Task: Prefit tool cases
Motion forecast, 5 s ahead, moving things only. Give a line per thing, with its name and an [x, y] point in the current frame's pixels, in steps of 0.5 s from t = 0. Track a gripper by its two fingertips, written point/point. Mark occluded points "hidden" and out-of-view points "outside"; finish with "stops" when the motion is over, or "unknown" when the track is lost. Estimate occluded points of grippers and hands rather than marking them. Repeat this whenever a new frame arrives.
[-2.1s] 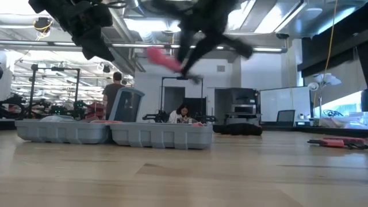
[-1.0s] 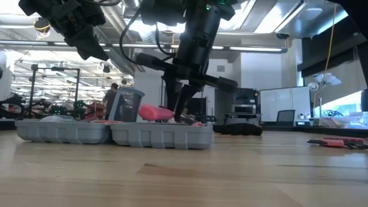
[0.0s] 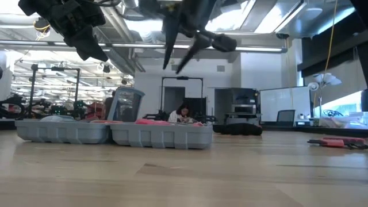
pink-handled wrench: [162, 122] [162, 122] [162, 122] [163, 123] [164, 124] [167, 124] [173, 124] [184, 124] [189, 124] stops
gray tool case: [114, 132] [114, 132] [114, 132] [115, 132] [116, 132] [117, 132] [122, 132] [133, 132] [137, 132] stops
robot's left gripper: [107, 60]/[107, 60] [87, 85]/[87, 85] [89, 103]/[89, 103] [91, 113]/[91, 113] [92, 113]/[92, 113] [92, 113]/[92, 113] [92, 113]/[92, 113] [95, 114]/[95, 114] [89, 112]/[89, 112] [89, 111]/[89, 111] [107, 110]/[107, 110]
robot's right gripper: [168, 71]/[179, 76] [155, 82]/[155, 82] [160, 113]/[160, 113] [147, 104]/[147, 104] [148, 132]/[148, 132] [155, 111]/[155, 111] [170, 136]/[170, 136] [193, 79]/[193, 79] [280, 80]/[290, 81] outside outside

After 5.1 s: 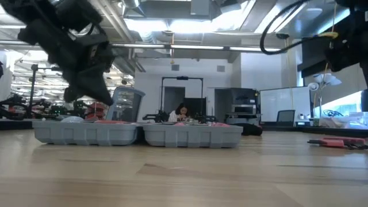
pink hex key holder: [344, 140] [344, 140] [344, 140] [344, 140] [344, 140] [344, 140] [343, 141] [328, 140] [309, 140] stops
robot's left gripper: [111, 104]/[111, 104] [120, 94]/[120, 94] [121, 93]/[121, 93] [125, 92]/[125, 92] [141, 91]/[141, 91] [181, 93]/[181, 93] [167, 103]/[167, 103] [167, 103]/[167, 103] [192, 82]/[192, 82] [228, 96]/[228, 96] [247, 122]/[247, 122]
robot's right gripper: outside outside [347, 130]/[342, 129] [317, 105]/[318, 105] [357, 121]/[357, 121] outside outside [343, 146]/[343, 146] [281, 125]/[281, 125] [330, 90]/[330, 90] [344, 128]/[344, 128]

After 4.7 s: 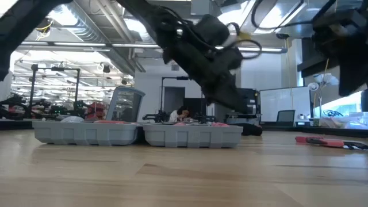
pink-handled wrench: [189, 124] [181, 124] [161, 123] [131, 122] [122, 122] stops
gray tool case: [137, 132] [128, 132] [104, 132] [78, 133] [68, 133] stops
pink hex key holder: [309, 140] [309, 140] [298, 140] [281, 140] [281, 140] [281, 140] [272, 141] [266, 141] stops
robot's left gripper: [245, 110]/[245, 110] [223, 137]/[223, 137] [199, 139]/[199, 139] [196, 139]/[196, 139] [225, 117]/[225, 117] [249, 135]/[249, 135] [245, 143]/[245, 143] [238, 160]/[238, 160] [246, 150]/[246, 150] [251, 152]/[251, 152] [258, 153]/[258, 153]
robot's right gripper: [343, 96]/[343, 96] [328, 136]/[328, 136] [308, 141]/[308, 141] [273, 133]/[273, 133] [319, 105]/[319, 105] [299, 127]/[299, 127] [291, 143]/[291, 143] [286, 128]/[286, 128] [287, 146]/[287, 146] [279, 147]/[279, 147] [276, 146]/[276, 146]

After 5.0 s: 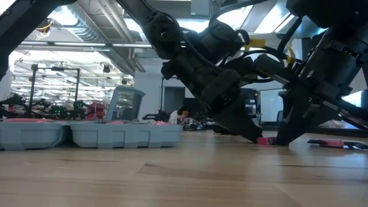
pink hex key holder: [266, 141] [264, 141] [262, 141] [261, 141] [260, 141] [259, 141] [257, 141] stops
robot's left gripper: [258, 153]/[258, 153] [244, 143]/[244, 143] [238, 141]/[238, 141] [248, 135]/[248, 135] [245, 142]/[245, 142] [240, 145]/[240, 145] [233, 144]/[233, 144] [244, 151]/[244, 151] [235, 156]/[235, 156] [236, 158]/[236, 158] [235, 166]/[235, 166]
robot's right gripper: [276, 146]/[276, 146] [291, 144]/[291, 144] [292, 142]/[292, 142] [278, 146]/[278, 146] [274, 145]/[274, 145] [271, 143]/[271, 143] [267, 141]/[267, 141] [268, 142]/[268, 142] [265, 145]/[265, 145] [258, 150]/[258, 150] [256, 149]/[256, 149]

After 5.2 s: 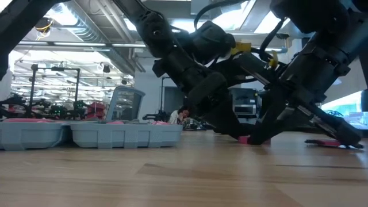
pink hex key holder: [255, 140] [255, 140] [255, 140] [255, 140] [254, 140] [252, 140] [252, 139] [250, 139] [246, 139] stops
pink and black pliers: [334, 143] [327, 143] stops
robot's left gripper: [236, 159]/[236, 159] [233, 151]/[233, 151] [225, 143]/[225, 143] [229, 149]/[229, 149] [231, 151]/[231, 151] [235, 151]/[235, 151] [235, 151]/[235, 151] [234, 151]/[234, 151] [230, 148]/[230, 148] [222, 146]/[222, 146] [207, 140]/[207, 140]
robot's right gripper: [252, 147]/[252, 147] [265, 129]/[265, 129] [270, 114]/[270, 114] [260, 145]/[260, 145] [257, 146]/[257, 146] [252, 144]/[252, 144] [249, 142]/[249, 142] [248, 140]/[248, 140] [258, 125]/[258, 125] [253, 124]/[253, 124] [244, 121]/[249, 125]

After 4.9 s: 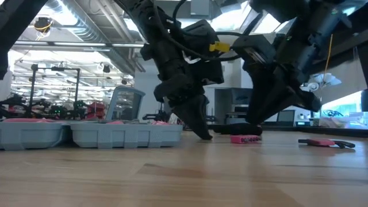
robot's left gripper: [201, 142]/[201, 142] [205, 150]/[205, 150] [210, 149]/[210, 149] [231, 147]/[231, 147] [235, 147]/[235, 147] [224, 147]/[224, 147] [231, 144]/[231, 144] [220, 139]/[220, 139] stops
robot's right gripper: [250, 123]/[253, 125] [250, 127]/[250, 127] [245, 138]/[245, 138] [245, 138]/[245, 138] [245, 138]/[245, 138] [244, 138]/[244, 138] [244, 138]/[244, 138] [242, 126]/[242, 126] [240, 134]/[240, 134] [243, 131]/[243, 131] [240, 139]/[240, 139]

